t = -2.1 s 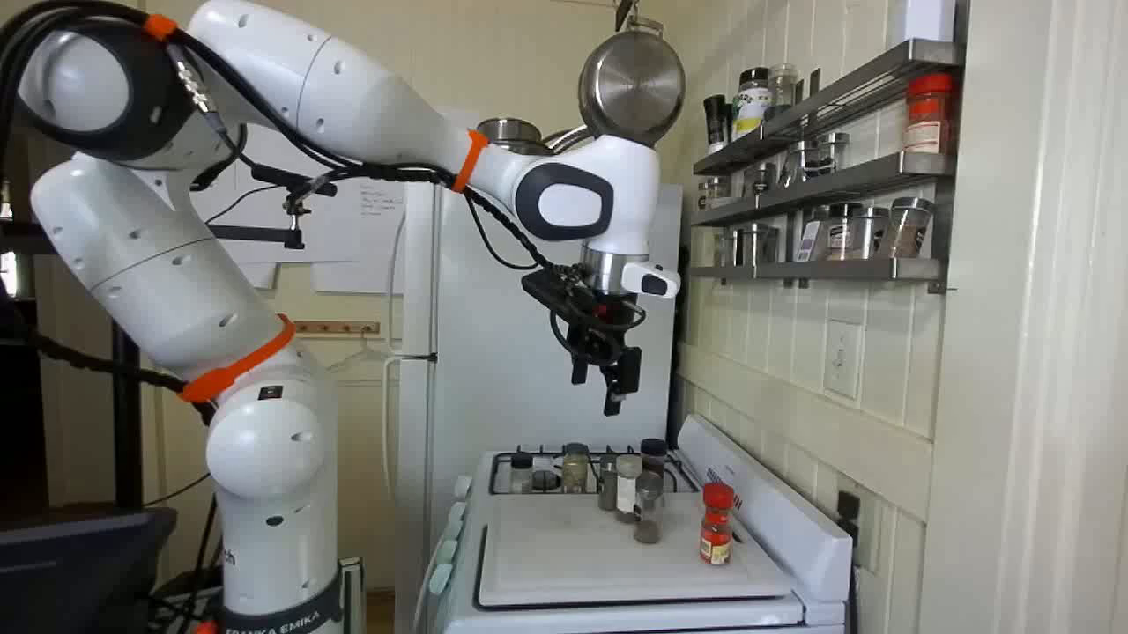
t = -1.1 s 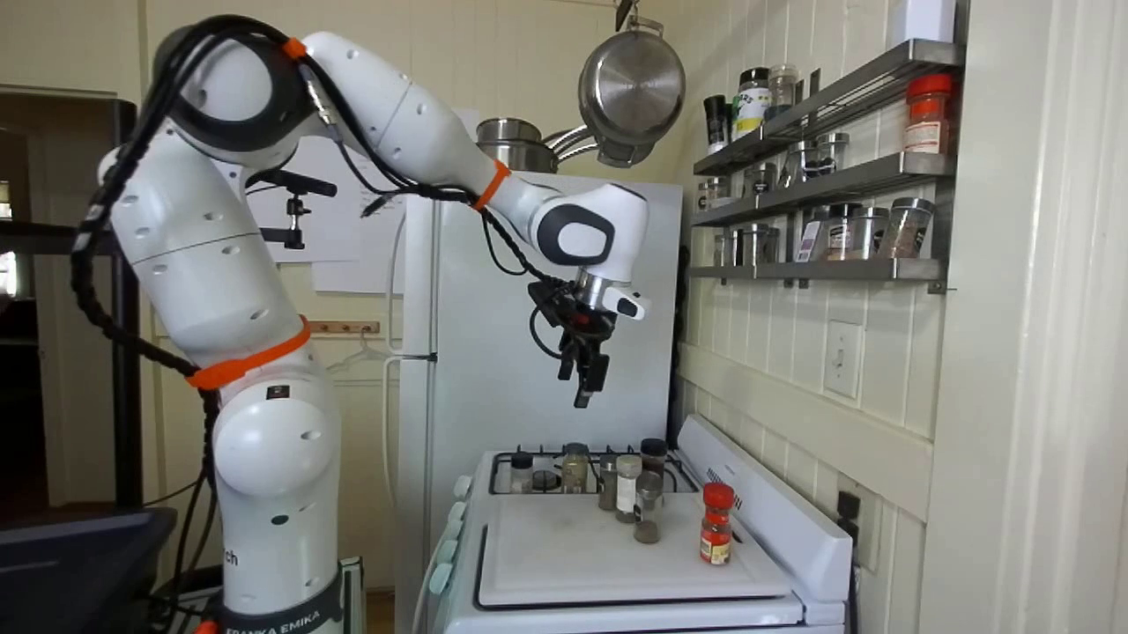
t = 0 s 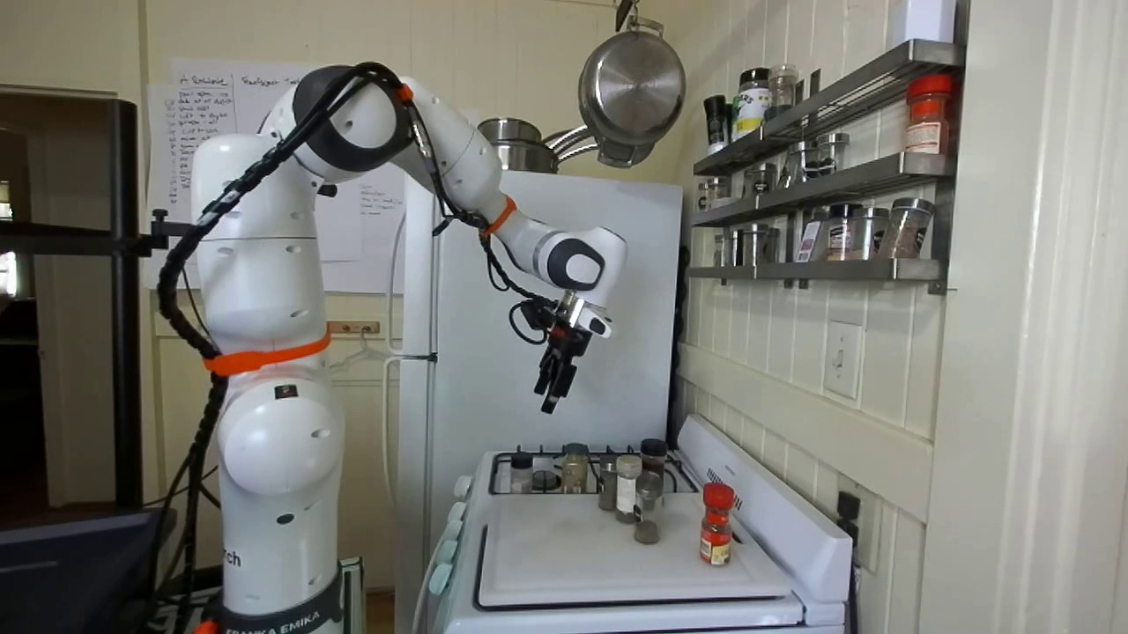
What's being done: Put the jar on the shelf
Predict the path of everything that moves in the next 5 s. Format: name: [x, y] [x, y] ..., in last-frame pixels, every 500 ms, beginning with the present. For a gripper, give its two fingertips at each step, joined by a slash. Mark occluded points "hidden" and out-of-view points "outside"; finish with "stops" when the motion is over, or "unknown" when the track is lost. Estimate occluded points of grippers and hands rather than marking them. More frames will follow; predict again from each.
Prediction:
black-lidded spice jar: [522, 475] [522, 475] [522, 475] [522, 475] [522, 475] [522, 475] [521, 475] [516, 464] [509, 401] [510, 339] [540, 282]
gripper: [546, 413]/[539, 396] [523, 417]/[520, 407] [517, 426]/[515, 419] [516, 439]/[513, 431] [515, 464]/[509, 456] [520, 469]/[513, 461] [521, 476]/[516, 469] [514, 465]/[511, 461] [499, 404]/[499, 405] [502, 326]/[503, 335] [502, 319]/[503, 328]

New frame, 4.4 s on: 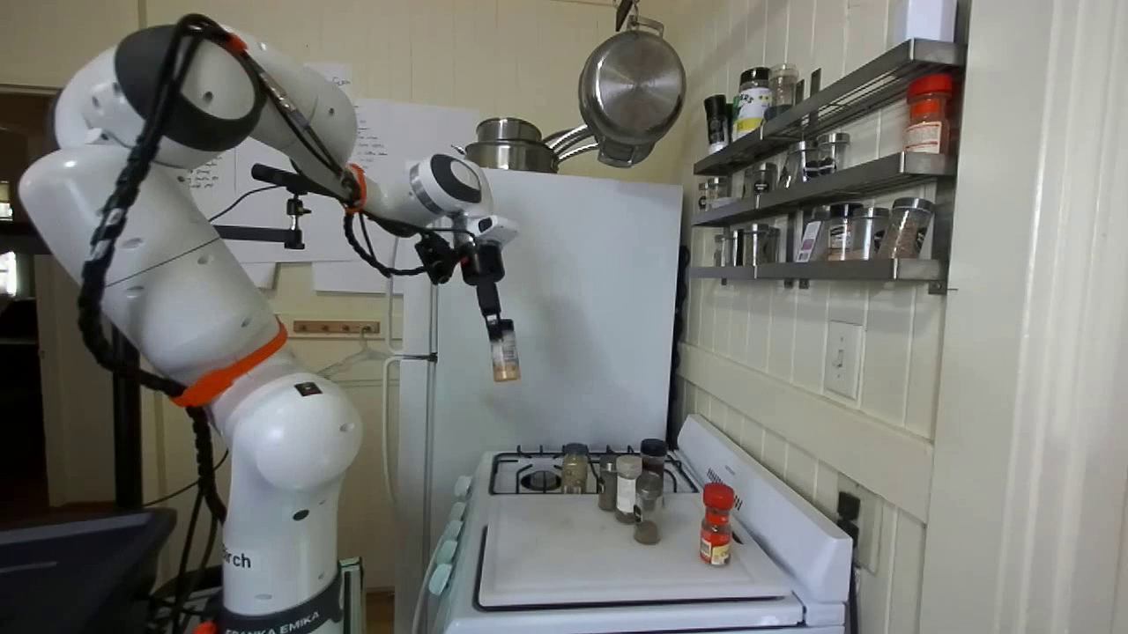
black-lidded spice jar: [504, 350] [534, 293] [565, 236] [589, 192] [617, 180] [713, 132] [774, 127] [797, 125] [833, 119] [843, 124] [849, 129]
gripper: [499, 340]/[501, 347] [501, 319]/[501, 329] [540, 257]/[543, 269] [580, 181]/[580, 196] [600, 173]/[600, 187] [710, 114]/[703, 128] [771, 117]/[760, 129] [791, 113]/[778, 125] [829, 107]/[814, 119] [843, 114]/[826, 124] [842, 121]/[826, 128]

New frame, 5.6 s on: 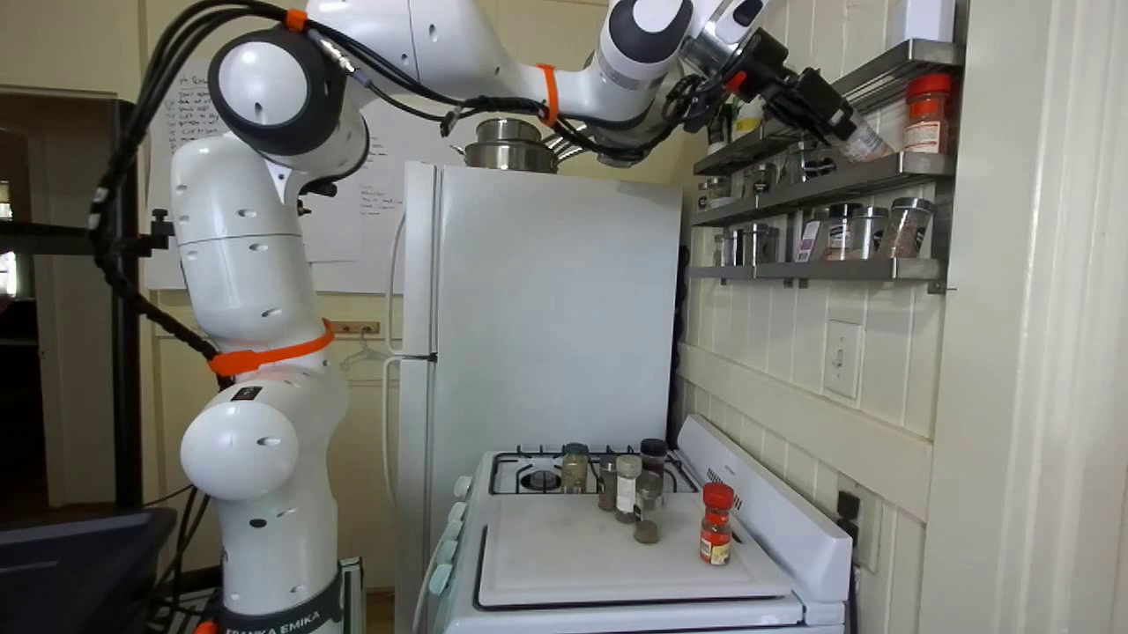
gripper: [852, 135]/[836, 140] [861, 139]/[844, 144] [865, 147]/[847, 151] [864, 154]/[845, 158] [862, 165]/[831, 171] [835, 137]/[804, 151] [810, 91]/[779, 115] [811, 96]/[778, 121] [808, 119]/[770, 149] [821, 87]/[781, 125] [822, 91]/[782, 128]

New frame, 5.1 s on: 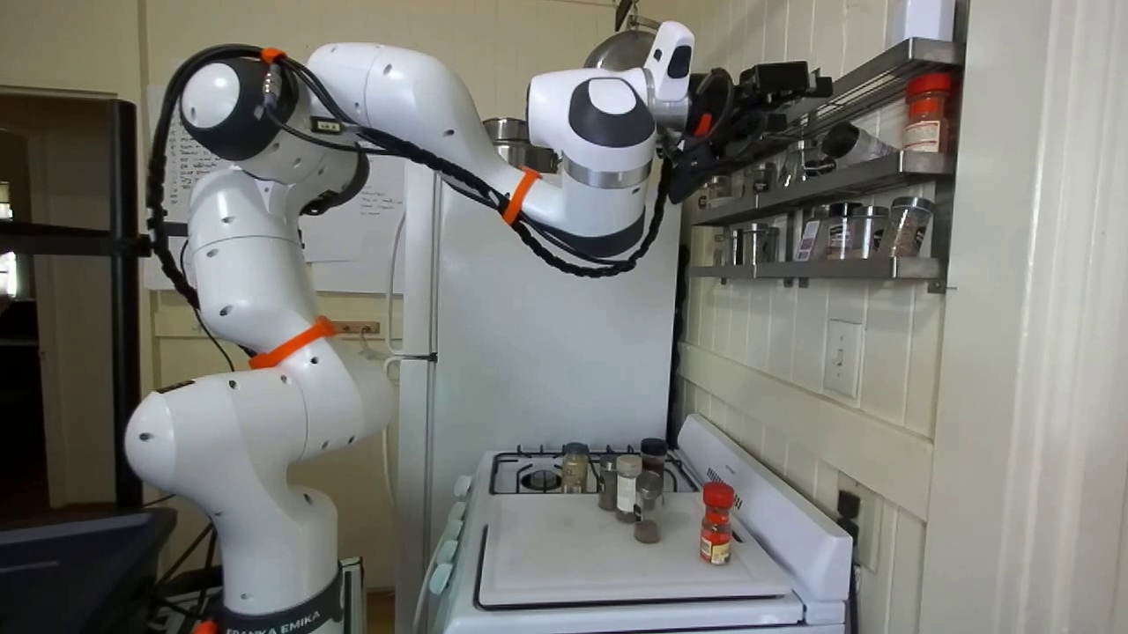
black-lidded spice jar: [858, 150] [858, 150] [858, 150] [858, 150] [860, 149] [862, 147] [865, 134] [876, 120] [871, 129] stops
gripper: [826, 94]/[785, 128] [833, 129]/[787, 154] [842, 151]/[795, 174] [858, 156]/[809, 180] [863, 136]/[813, 162] [862, 139]/[829, 157] [860, 111]/[833, 128] [871, 102]/[844, 119] [866, 112]/[839, 127] [869, 124]/[842, 138] [880, 126]/[853, 137]

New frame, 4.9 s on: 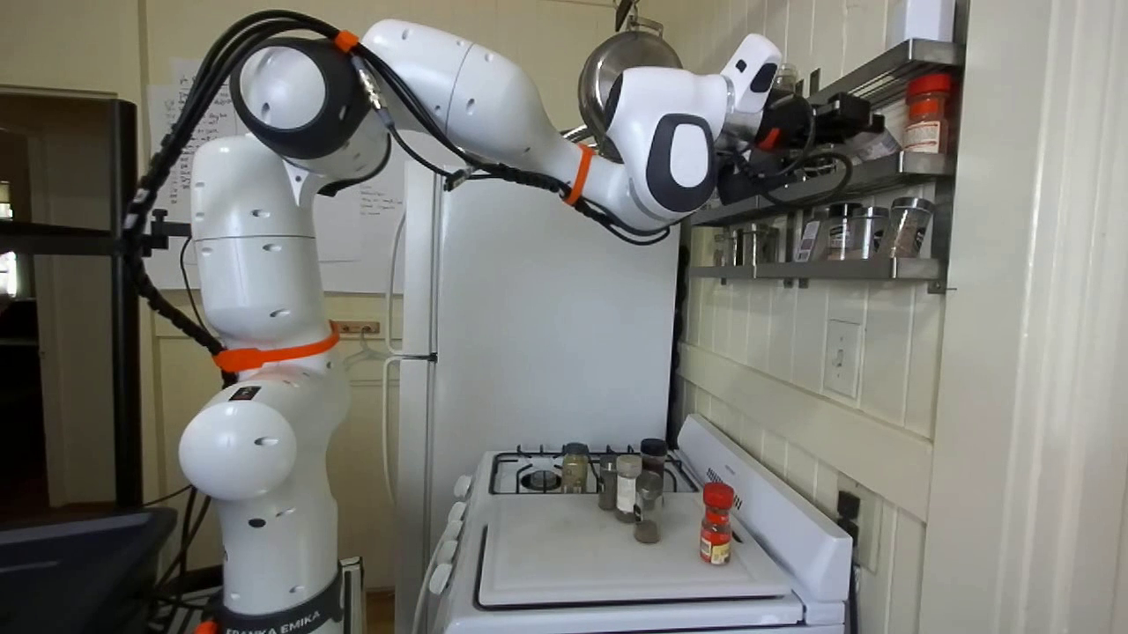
gripper: [877, 127]/[850, 138] [889, 118]/[861, 129] [886, 116]/[860, 124] [877, 123]/[853, 129] [867, 125]/[846, 131] [871, 119]/[850, 126] [883, 114]/[863, 121] [886, 113]/[866, 120] [888, 113]/[868, 120] [892, 113]/[873, 119] [900, 144]/[870, 151]

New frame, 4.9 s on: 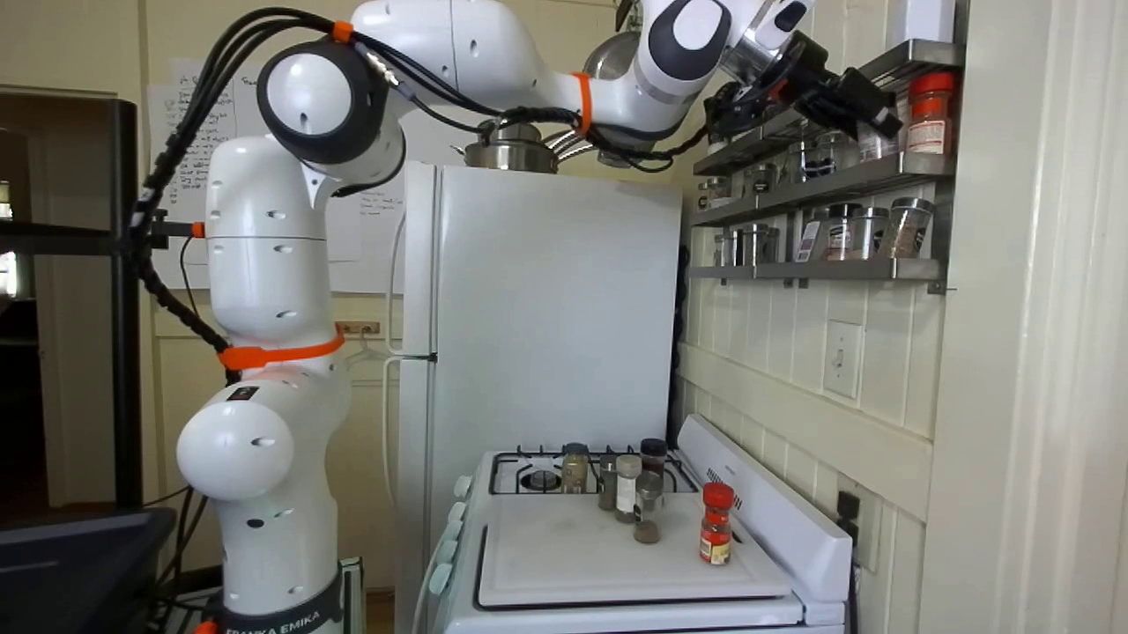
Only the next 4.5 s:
gripper: [896, 129]/[870, 136] [899, 164]/[868, 168] [890, 157]/[856, 164] [878, 113]/[844, 129] [846, 125]/[829, 133] [844, 139]/[843, 139] [860, 143]/[860, 143] [868, 147]/[867, 147] stops

